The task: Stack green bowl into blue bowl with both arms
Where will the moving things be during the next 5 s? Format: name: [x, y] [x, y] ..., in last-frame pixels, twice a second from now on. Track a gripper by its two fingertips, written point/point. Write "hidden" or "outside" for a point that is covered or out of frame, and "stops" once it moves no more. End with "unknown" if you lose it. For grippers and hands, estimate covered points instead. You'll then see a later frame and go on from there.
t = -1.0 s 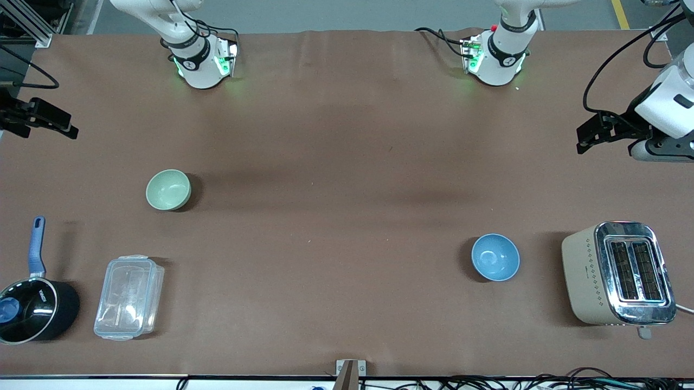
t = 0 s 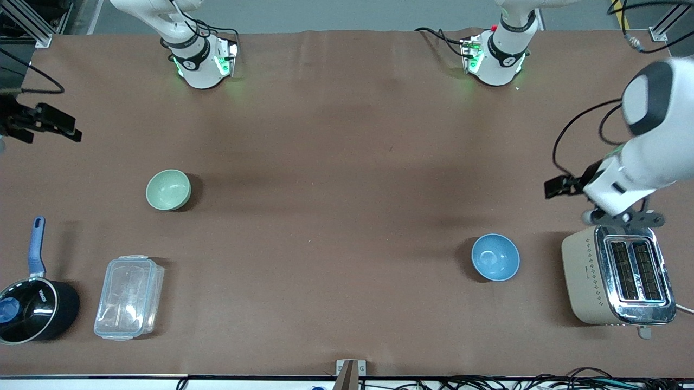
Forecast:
green bowl: [168, 190] [168, 190] [168, 190] [168, 190] [170, 189] [174, 187] [169, 169] [210, 172] [233, 177] [282, 182] [312, 195]
blue bowl: [496, 257] [496, 257] [495, 257] [484, 258] [442, 253] [355, 219] [320, 203] stops
robot's left gripper: [548, 195]/[587, 196] [521, 239]/[553, 239] [503, 253]/[531, 252] [497, 257]/[504, 256] [458, 255]/[460, 255] [369, 216]/[370, 216] [337, 199]/[339, 199] [331, 203]/[344, 200] [404, 251]/[434, 238] [503, 245]/[539, 232] [568, 200]/[614, 192]
robot's right gripper: [35, 139]/[79, 138] [99, 187]/[133, 186] [126, 189]/[156, 188] [141, 190]/[166, 189] [150, 194]/[160, 193] [153, 193]/[156, 192] [146, 174]/[147, 174] [187, 174]/[188, 174] [210, 177]/[212, 177] [260, 181]/[262, 181] [291, 191]/[292, 192]

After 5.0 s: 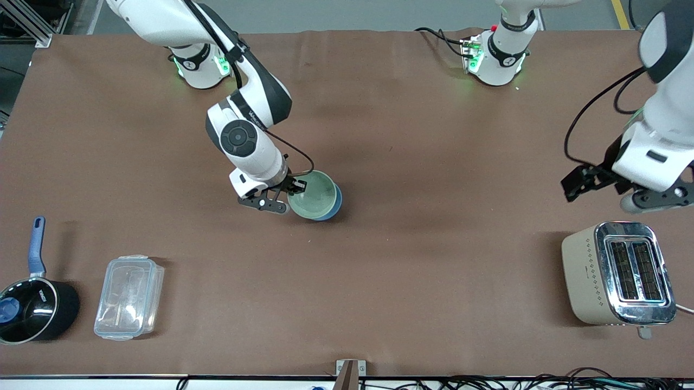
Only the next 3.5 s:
robot's left gripper: [569, 199]/[615, 192] [594, 156]/[643, 154] [579, 130]/[625, 130] [573, 129]/[619, 129] [574, 130]/[621, 130] [576, 130]/[623, 131] stops
robot's right gripper: [291, 192]/[292, 192] [299, 191]/[301, 191] [302, 192]/[303, 192] [299, 192]/[305, 193] [262, 187]/[289, 194] [140, 171]/[180, 180] [38, 141]/[85, 147] [25, 135]/[72, 140]

